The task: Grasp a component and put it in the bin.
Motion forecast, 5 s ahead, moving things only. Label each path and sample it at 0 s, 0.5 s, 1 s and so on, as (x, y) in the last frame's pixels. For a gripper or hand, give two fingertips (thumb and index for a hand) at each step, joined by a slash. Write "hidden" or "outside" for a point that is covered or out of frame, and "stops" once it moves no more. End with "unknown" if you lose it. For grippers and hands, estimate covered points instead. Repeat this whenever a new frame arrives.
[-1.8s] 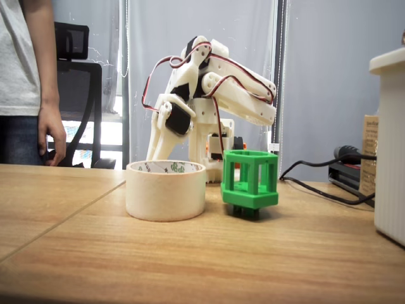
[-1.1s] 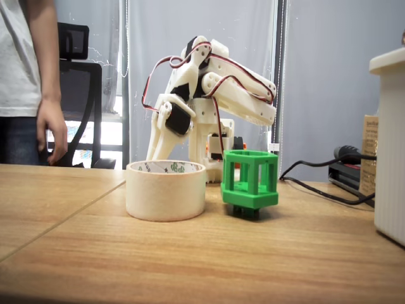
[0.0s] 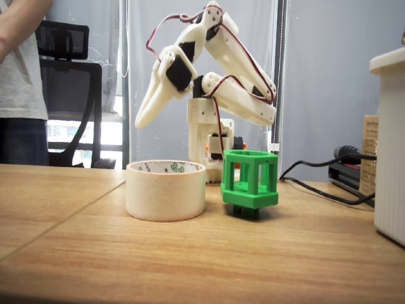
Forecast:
green hexagonal component: (249, 184) (249, 184) (249, 184) (249, 184) (249, 184) (249, 184) (250, 184) (257, 183) stops
white robot gripper: (136, 125)/(139, 127) (142, 106)/(146, 107) (152, 104)/(156, 104) (170, 106)/(175, 105) (203, 115)/(213, 115) (205, 121)/(229, 123) (201, 146)/(229, 149) (211, 150)/(239, 154) (219, 140)/(246, 145) (221, 149)/(247, 153) (220, 163)/(247, 167)

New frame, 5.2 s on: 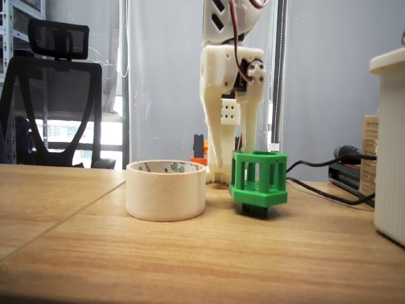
green hexagonal component: (258, 183) (258, 182) (250, 181) (247, 180) (260, 153) (246, 113) (201, 89) (168, 92) (171, 127) (172, 130) (173, 139)
white robot gripper: (220, 167)/(247, 170) (218, 179)/(247, 181) (216, 181)/(236, 181) (216, 181)/(232, 180) (226, 159)/(242, 159) (212, 125)/(227, 124) (177, 101)/(191, 100) (155, 101)/(166, 102) (158, 131)/(170, 134) (158, 134)/(170, 137) (158, 143)/(170, 145)

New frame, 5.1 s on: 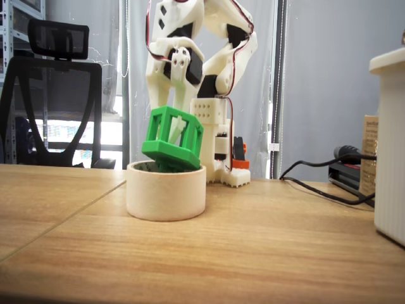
green hexagonal component: (173, 141) (170, 139) (167, 138) (169, 143) (175, 161) stops
white robot gripper: (158, 145)/(170, 147) (154, 142)/(167, 144) (151, 140)/(164, 142) (152, 141)/(166, 144) (150, 135)/(169, 138) (135, 98)/(153, 101) (124, 58)/(140, 60) (128, 81)/(134, 83) (136, 125)/(140, 128) (145, 164)/(148, 166) (146, 172)/(150, 174)

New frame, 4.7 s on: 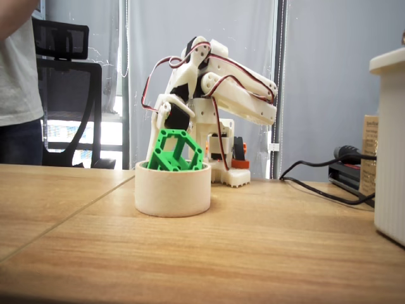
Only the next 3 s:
human hand: outside outside outside outside outside (0, 139)/(18, 162) (0, 147)/(1, 160)

